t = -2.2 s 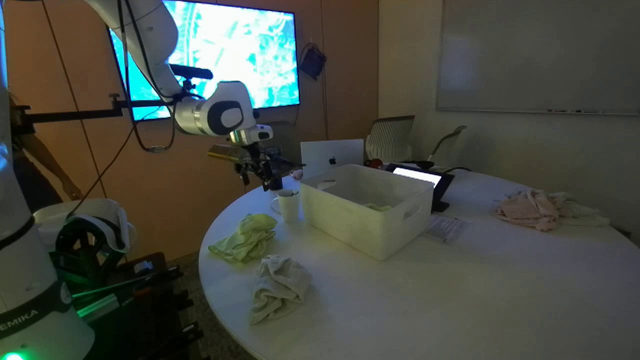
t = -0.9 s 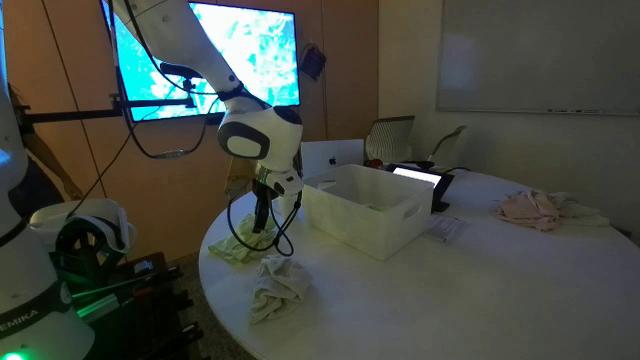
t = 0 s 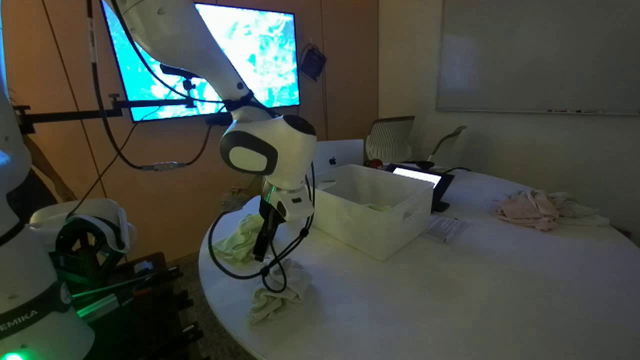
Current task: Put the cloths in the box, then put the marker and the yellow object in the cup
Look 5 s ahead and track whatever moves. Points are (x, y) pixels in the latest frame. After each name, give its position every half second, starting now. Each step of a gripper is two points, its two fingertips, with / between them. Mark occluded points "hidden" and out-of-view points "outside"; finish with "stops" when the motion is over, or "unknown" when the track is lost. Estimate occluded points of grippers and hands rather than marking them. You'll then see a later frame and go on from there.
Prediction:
gripper: (260, 260)/(270, 237) (262, 275)/(275, 251) (273, 279)/(285, 254) (282, 276)/(293, 251) (285, 275)/(293, 255) (287, 270)/(289, 264) (290, 263)/(292, 260) (295, 240)/(296, 237) (281, 229)/(285, 220) (266, 247)/(273, 227) (258, 260)/(265, 238)

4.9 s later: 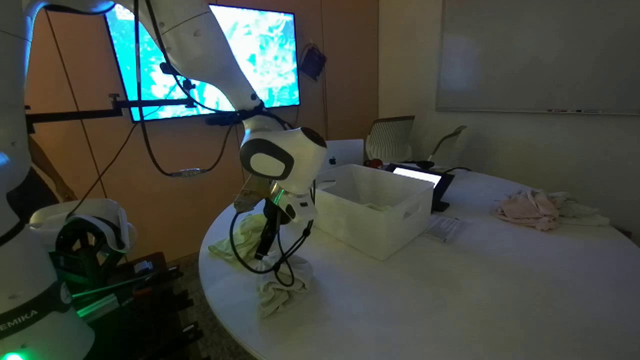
white cloth: (282, 282) (282, 282) (282, 282) (282, 281) (281, 280) (281, 276) (287, 257) (296, 222) (306, 187) (319, 158) (337, 136)
gripper: (258, 259)/(266, 237) (263, 263)/(270, 241) (274, 266)/(281, 244) (277, 264)/(282, 251) (279, 259)/(280, 257) (281, 255)/(282, 253) (289, 228)/(290, 226) (290, 184)/(292, 183) (291, 130)/(293, 129) (307, 89)/(308, 88) (328, 70)/(329, 70)

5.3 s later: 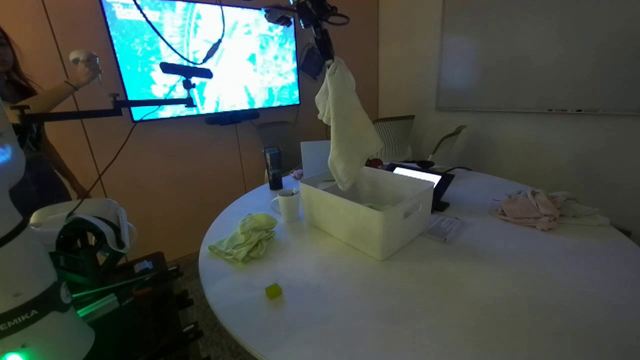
white cloth: (347, 124) (356, 136) (361, 177) (364, 205) stops
gripper: (336, 74)/(336, 74) (349, 88)/(349, 88) (351, 93)/(347, 92) (324, 127)/(317, 124) (288, 161)/(287, 153) (252, 208)/(260, 192) (231, 238)/(247, 219) (229, 252)/(252, 236) (228, 272)/(255, 259) (235, 280)/(266, 267) (239, 291)/(270, 278)

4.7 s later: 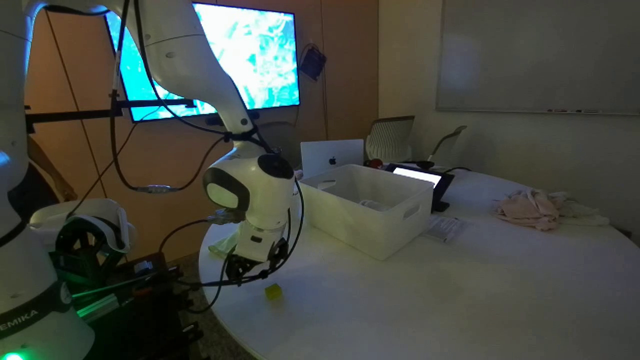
gripper: (239, 284)/(270, 271) (239, 295)/(271, 282) (249, 298)/(281, 284) (257, 300)/(288, 286) (257, 300)/(288, 288) (263, 301)/(279, 295) (263, 304)/(280, 298) (267, 294)/(283, 288) (271, 264)/(286, 259) (261, 268)/(283, 261) (252, 280)/(282, 271)

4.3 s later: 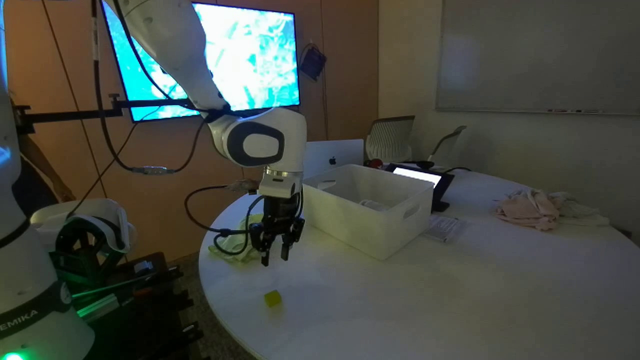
gripper: (267, 264)/(284, 259) (253, 275)/(283, 267) (249, 289)/(279, 279) (248, 295)/(279, 285) (250, 297)/(281, 287) (253, 305)/(285, 294) (255, 314)/(288, 302) (256, 315)/(289, 303) (264, 315)/(297, 301) (275, 311)/(307, 296) (275, 311)/(306, 296)

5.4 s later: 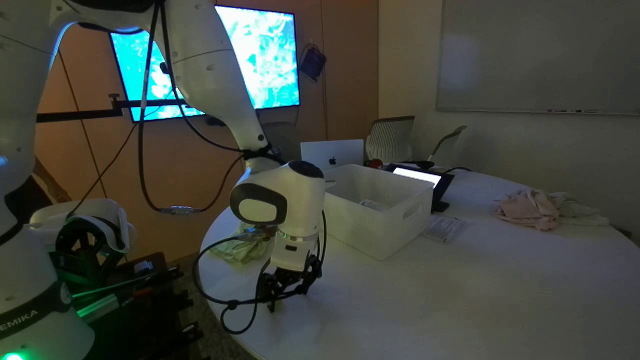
gripper: (272, 309)/(302, 294) (268, 308)/(298, 293) (264, 308)/(295, 293) (255, 304)/(286, 291) (251, 302)/(283, 290) (251, 301)/(284, 291) (249, 303)/(283, 294) (248, 305)/(283, 298) (247, 308)/(283, 302) (247, 309)/(283, 302) (252, 309)/(276, 305)

